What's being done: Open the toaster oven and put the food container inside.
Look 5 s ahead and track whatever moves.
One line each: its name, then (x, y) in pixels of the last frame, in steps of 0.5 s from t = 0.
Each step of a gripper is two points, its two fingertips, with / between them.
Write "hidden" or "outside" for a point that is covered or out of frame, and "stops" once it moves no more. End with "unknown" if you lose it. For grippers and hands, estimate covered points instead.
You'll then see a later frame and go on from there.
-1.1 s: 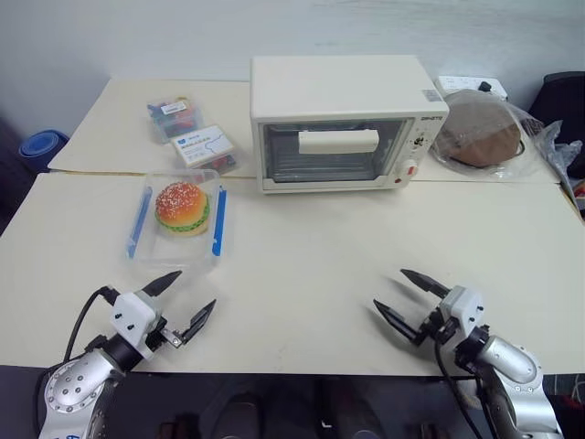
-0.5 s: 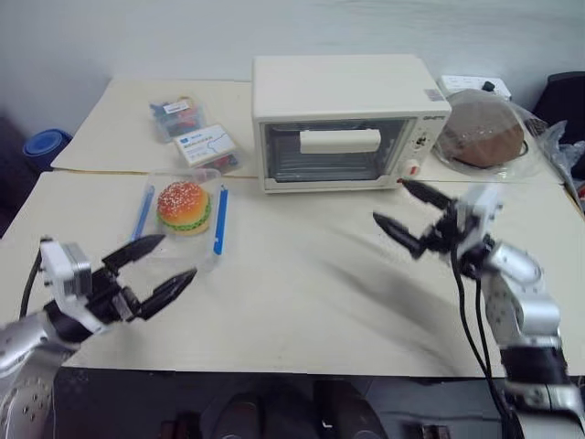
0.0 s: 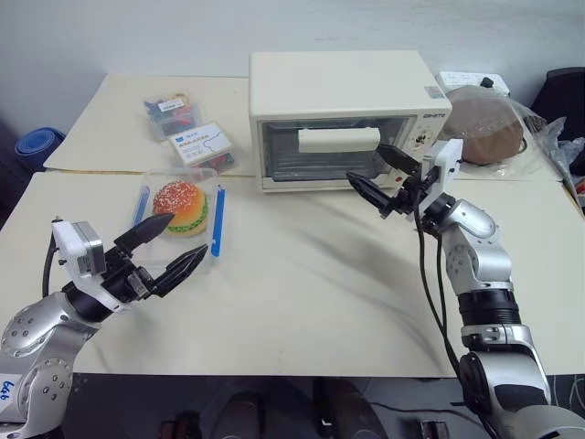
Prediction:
glass toaster oven door: (332, 153) (333, 173) (335, 197) (335, 218) (332, 220) stops
clear food container with toy burger: (181, 219) (181, 219) (181, 219) (181, 219) (181, 219) (181, 219) (181, 219) (182, 216) (182, 230) (215, 231) (269, 214)
left gripper: (175, 214)/(208, 244) (211, 212)/(234, 233) (252, 208)/(262, 218) (265, 222)/(270, 226) (177, 256)/(200, 261) (90, 289)/(130, 296) (117, 274)/(137, 277) (165, 243)/(169, 248) (146, 241)/(149, 245) (161, 229)/(164, 233) (217, 203)/(218, 207)
right gripper: (376, 145)/(346, 173) (382, 173)/(354, 203) (391, 209)/(366, 244) (407, 242)/(385, 279) (394, 239)/(376, 282) (380, 236)/(367, 285) (375, 240)/(366, 291) (373, 243)/(364, 294) (369, 240)/(359, 290) (381, 244)/(366, 292) (403, 254)/(382, 300)

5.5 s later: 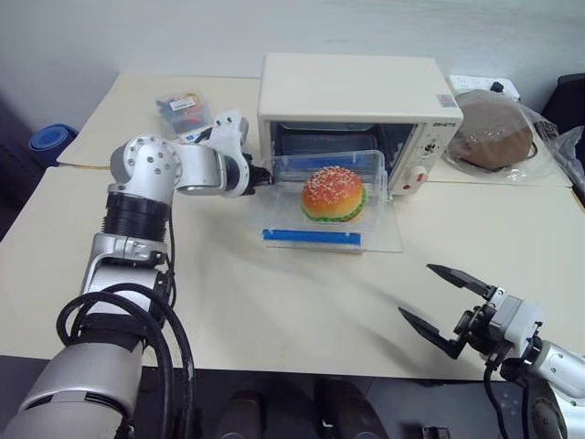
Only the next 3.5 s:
glass toaster oven door: (329, 223) (329, 223) (329, 223) (329, 223) (329, 223) (329, 223) (328, 219) (329, 201)
clear food container with toy burger: (324, 198) (327, 207) (333, 202) (327, 176) (327, 162) (326, 148) stops
left gripper: (272, 177)/(273, 181) (280, 158)/(282, 163) (252, 217)/(254, 221) (293, 204)/(296, 208) (272, 204)/(276, 209) (250, 204)/(256, 209) (215, 194)/(231, 214) (199, 194)/(221, 218)
right gripper: (426, 264)/(398, 307) (406, 261)/(383, 296) (357, 244)/(353, 253) (343, 219)/(343, 222) (348, 210)/(348, 213) (354, 200)/(354, 203) (376, 214)/(375, 217) (376, 210)/(375, 214)

